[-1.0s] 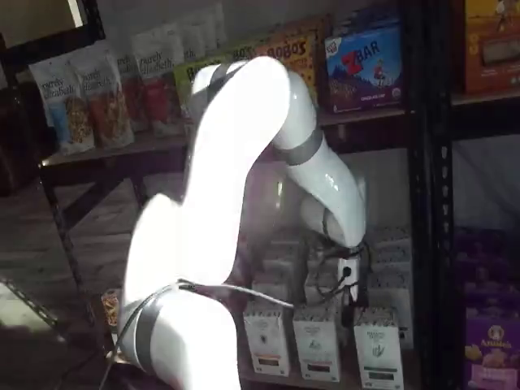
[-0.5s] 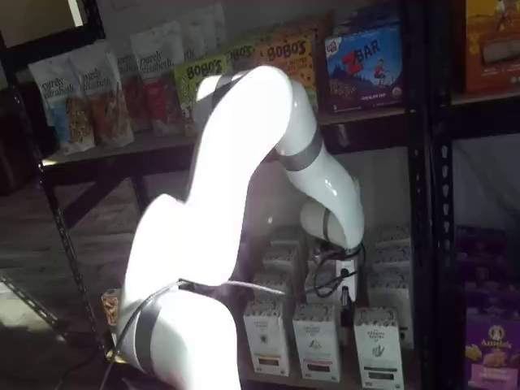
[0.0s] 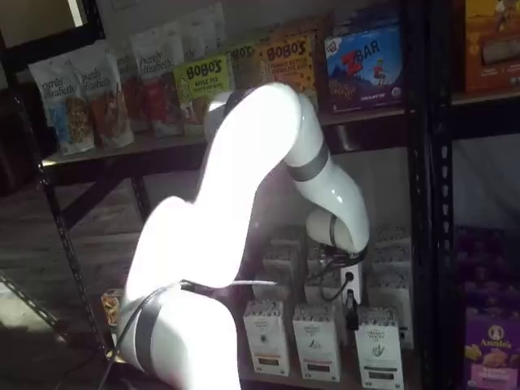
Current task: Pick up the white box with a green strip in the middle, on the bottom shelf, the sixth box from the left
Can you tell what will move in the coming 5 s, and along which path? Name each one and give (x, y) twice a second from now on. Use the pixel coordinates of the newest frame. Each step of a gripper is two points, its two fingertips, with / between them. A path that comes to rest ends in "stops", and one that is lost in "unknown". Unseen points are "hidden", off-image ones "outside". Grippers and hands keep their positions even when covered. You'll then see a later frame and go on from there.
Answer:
white box with green strip: (379, 349) (379, 349) (379, 349) (379, 349) (379, 349) (378, 349) (376, 349) (374, 348) (368, 347) (355, 345) (344, 343)
gripper: (353, 326)/(355, 299) (360, 328)/(361, 302) (367, 333)/(368, 307) (366, 339)/(368, 315) (366, 339)/(367, 315) (367, 336)/(368, 318) (366, 334)/(367, 321) (366, 333)/(366, 319) (354, 335)/(355, 322) (342, 333)/(343, 318) (329, 328)/(331, 313)

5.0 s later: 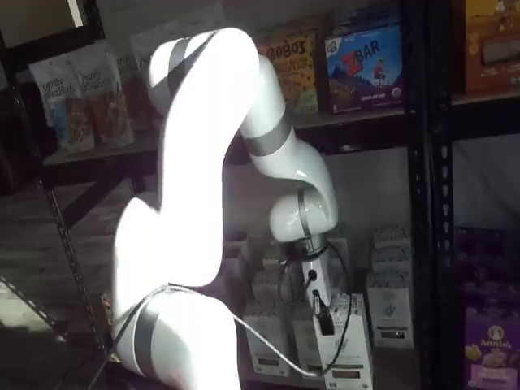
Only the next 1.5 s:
white box with green strip: (344, 343) (323, 334) (307, 313) (301, 299)
gripper: (329, 328)/(331, 313) (308, 317)/(311, 303) (292, 296)/(295, 281) (284, 281)/(288, 267)

